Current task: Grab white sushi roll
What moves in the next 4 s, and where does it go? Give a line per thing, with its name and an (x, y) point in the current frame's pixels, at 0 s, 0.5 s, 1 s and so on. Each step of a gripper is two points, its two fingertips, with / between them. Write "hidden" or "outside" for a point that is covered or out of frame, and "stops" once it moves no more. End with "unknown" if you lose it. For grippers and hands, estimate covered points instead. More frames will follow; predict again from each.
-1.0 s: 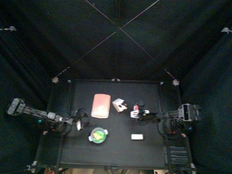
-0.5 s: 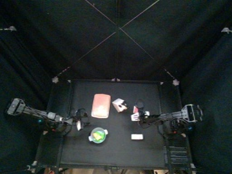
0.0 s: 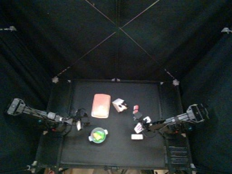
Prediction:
robot's right gripper: (133, 130)/(137, 125) (136, 140)/(138, 133) (135, 142)/(137, 135) (135, 142)/(136, 135) (134, 139)/(136, 132) (133, 138)/(135, 131) stops

